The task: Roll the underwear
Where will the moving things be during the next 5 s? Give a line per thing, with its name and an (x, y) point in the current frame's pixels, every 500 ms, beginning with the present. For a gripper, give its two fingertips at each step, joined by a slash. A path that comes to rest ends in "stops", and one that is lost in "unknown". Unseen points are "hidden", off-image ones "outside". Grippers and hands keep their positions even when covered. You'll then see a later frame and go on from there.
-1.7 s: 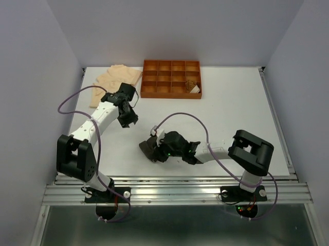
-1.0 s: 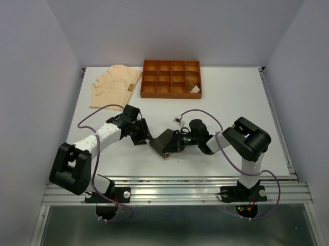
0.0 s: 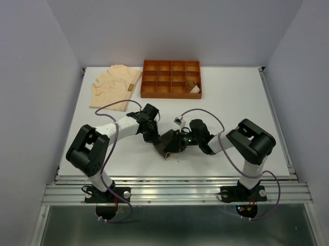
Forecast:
dark grey underwear: (164, 143) (154, 150) (149, 153) (150, 152) (151, 151) (158, 148) (162, 147) (166, 147) stops
robot's left gripper: (158, 142)/(158, 142) (145, 149)/(145, 149) (141, 154)/(141, 154) (141, 154)/(141, 154) (140, 154)/(144, 153) (140, 115)/(146, 112) (148, 129)/(154, 126) (159, 141)/(165, 139) (153, 145)/(159, 143) (161, 146)/(163, 144) (158, 144)/(158, 144)
robot's right gripper: (164, 150)/(166, 149) (157, 161)/(162, 152) (147, 169)/(151, 156) (146, 170)/(149, 157) (149, 162)/(150, 161) (159, 154)/(160, 153) (170, 151)/(171, 150) (171, 151)/(172, 150) (172, 151)/(173, 150) (171, 150)/(172, 150) (170, 152)/(176, 148)

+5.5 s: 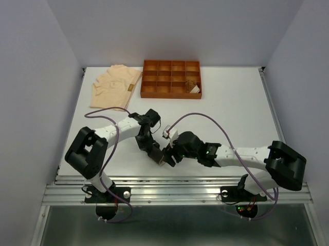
dark grey underwear: (155, 153) (151, 153) (152, 151) (153, 147) (175, 126) hidden hidden (180, 87) stops
robot's left gripper: (148, 151)/(148, 151) (147, 153)/(147, 153) (148, 153)/(148, 153) (146, 149)/(151, 147) (133, 110)/(139, 106) (134, 88)/(139, 85) (137, 90)/(141, 88) (138, 90)/(142, 88) (139, 91)/(142, 90) stops
robot's right gripper: (162, 159)/(168, 150) (148, 167)/(153, 155) (150, 164)/(154, 154) (157, 156)/(158, 154) (177, 124)/(179, 123) (195, 80)/(197, 79) (187, 78)/(188, 77) (179, 84)/(180, 83) (175, 85)/(176, 84) (173, 89)/(175, 88) (175, 90)/(177, 89)

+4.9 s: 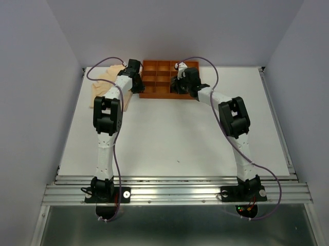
beige underwear: (115, 88) (115, 88) (115, 88) (116, 92) (125, 111) (134, 131) (152, 144) (161, 147) stops
robot's left gripper: (140, 93)/(142, 92) (140, 91)/(144, 90) (138, 75)/(143, 73) (111, 90)/(116, 87) (122, 104)/(124, 102) (142, 134)/(144, 132) (182, 151)/(185, 150) (161, 131)/(168, 129) (124, 143)/(130, 138) (131, 143)/(132, 142) (130, 144)/(130, 144)
robot's right gripper: (175, 90)/(177, 89) (173, 93)/(181, 90) (171, 85)/(184, 79) (193, 97)/(209, 95) (197, 102)/(213, 100) (199, 102)/(216, 101) (192, 111)/(207, 109) (181, 127)/(194, 119) (160, 180)/(167, 162) (164, 184)/(166, 172) (164, 183)/(164, 183)

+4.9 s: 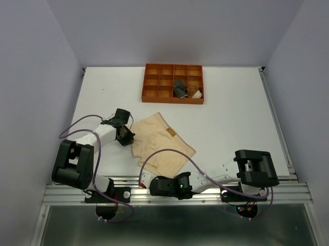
beige underwear: (161, 147) (159, 145) (158, 146) (157, 146) (155, 145) (153, 146) (153, 146) (153, 146) (148, 146) (147, 140) (153, 134)
robot's left gripper: (131, 142)/(131, 142) (128, 145)/(128, 145) (128, 144)/(128, 144) (128, 144)/(128, 144) (124, 139)/(124, 139) (124, 137)/(124, 137) (118, 139)/(123, 135) (123, 136)/(123, 136) (114, 138)/(114, 138) (113, 129)/(113, 129) (121, 117)/(121, 117)
robot's right gripper: (164, 183)/(164, 183) (162, 171)/(162, 171) (166, 181)/(167, 172) (167, 174)/(167, 174) (166, 170)/(166, 170) (167, 171)/(167, 171) (166, 171)/(166, 171) (167, 171)/(167, 171) (168, 168)/(168, 168) (171, 161)/(171, 161) (176, 151)/(176, 151)

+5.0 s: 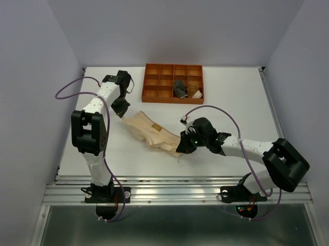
beige underwear: (153, 134) (152, 138) (151, 140) (154, 137) (159, 129) (162, 127) (163, 126) (159, 130) (156, 135) (156, 134) (157, 131)
robot's left gripper: (121, 117)/(121, 117) (122, 117)/(122, 117) (118, 128)/(118, 128) (122, 119)/(122, 119) (130, 107)/(130, 107) (139, 100)/(139, 100) (142, 101)/(142, 101) (133, 117)/(133, 117) (124, 128)/(124, 128) (131, 109)/(131, 109) (136, 106)/(136, 106)
robot's right gripper: (176, 151)/(176, 151) (176, 150)/(176, 150) (178, 156)/(178, 156) (180, 153)/(180, 153) (184, 145)/(184, 145) (186, 142)/(186, 142) (184, 141)/(185, 141) (183, 142)/(183, 142) (181, 148)/(181, 148) (180, 147)/(180, 147) (178, 147)/(178, 147)

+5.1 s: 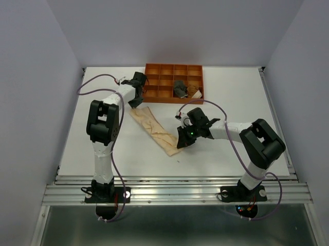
beige underwear: (156, 131) (155, 132) (152, 136) (150, 140) (148, 139) (146, 139) (145, 139) (146, 139) (151, 137) (153, 137) (155, 135)
robot's left gripper: (135, 107)/(135, 107) (137, 107)/(137, 107) (119, 132)/(119, 132) (117, 128)/(117, 128) (122, 115)/(122, 115) (125, 119)/(125, 119) (120, 121)/(120, 121) (120, 122)/(123, 120) (116, 111)/(122, 106) (138, 125)/(144, 121) (139, 131)/(145, 128)
robot's right gripper: (178, 147)/(178, 147) (178, 147)/(178, 147) (179, 145)/(179, 145) (176, 148)/(176, 148) (174, 146)/(174, 146) (173, 146)/(173, 146) (174, 147)/(174, 147) (173, 149)/(176, 144) (170, 141)/(180, 130) (164, 136)/(175, 126) (169, 132)/(182, 126)

